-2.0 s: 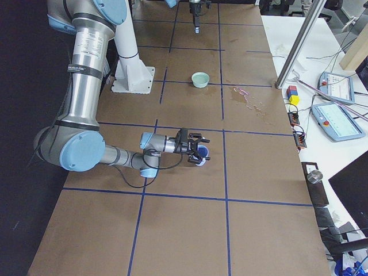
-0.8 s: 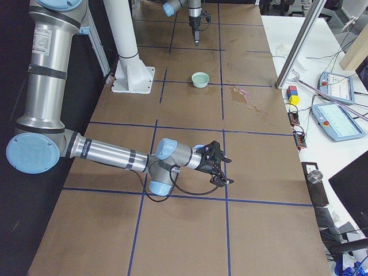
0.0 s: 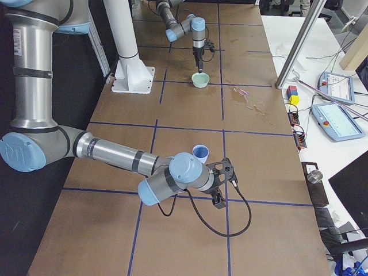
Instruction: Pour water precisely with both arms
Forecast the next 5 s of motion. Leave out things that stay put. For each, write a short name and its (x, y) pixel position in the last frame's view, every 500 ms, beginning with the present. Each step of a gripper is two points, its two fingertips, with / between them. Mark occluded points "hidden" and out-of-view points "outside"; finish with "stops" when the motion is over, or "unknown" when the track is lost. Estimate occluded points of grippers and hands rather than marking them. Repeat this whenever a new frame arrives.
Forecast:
pale green bowl: (200, 80) (200, 80) (200, 80) (200, 80) (200, 80) (200, 79) (201, 70) (201, 61) (202, 52) (203, 46) (203, 41)
robot's left gripper: (196, 69)/(199, 75) (197, 73)/(199, 78) (196, 74)/(198, 79) (195, 77)/(196, 81) (196, 80)/(196, 80) (198, 78)/(198, 78) (198, 70)/(198, 71) (199, 62)/(199, 62) (200, 54)/(200, 54) (200, 46)/(200, 46) (201, 40)/(201, 40)
robot's right gripper: (218, 179)/(225, 200) (206, 178)/(212, 199) (205, 177)/(210, 197) (197, 173)/(204, 193) (193, 171)/(201, 191) (193, 171)/(200, 191) (191, 171)/(199, 192) (190, 171)/(198, 191) (188, 169)/(195, 190) stops

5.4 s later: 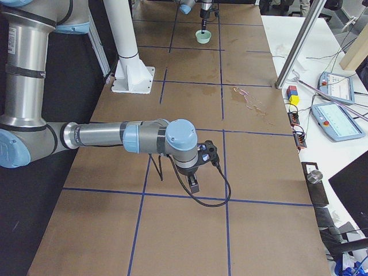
robot's left gripper: (201, 37)/(201, 37) (202, 35)/(202, 35) (202, 35)/(202, 35) (201, 34)/(201, 34) (201, 35)/(201, 35) (200, 35)/(200, 35) (201, 32)/(201, 34) (204, 26)/(205, 28) (208, 17)/(208, 18) (209, 13)/(209, 15) (209, 8)/(208, 11)
robot's right gripper: (186, 167)/(193, 188) (185, 166)/(192, 186) (184, 165)/(192, 185) (184, 164)/(191, 184) (183, 163)/(190, 183) (182, 162)/(189, 182) (182, 162)/(189, 182) (182, 162)/(188, 182) (182, 162)/(188, 182) (181, 164)/(185, 184) (180, 164)/(185, 185)

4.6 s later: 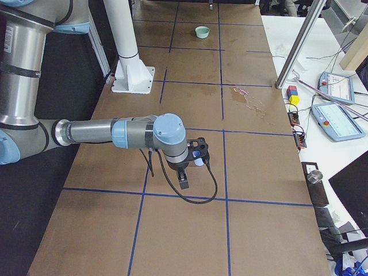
robot's left gripper: (209, 13)/(209, 15) (209, 7)/(208, 10) outside outside outside outside outside outside outside/(192, 2) stops
robot's right gripper: (181, 164)/(185, 184) (180, 164)/(185, 185) (181, 164)/(185, 185) (181, 166)/(185, 187) (179, 170)/(183, 190) (176, 174)/(179, 194) (175, 173)/(178, 193) (173, 174)/(176, 194) (172, 175)/(175, 195) (172, 176)/(175, 196) (174, 175)/(178, 195)

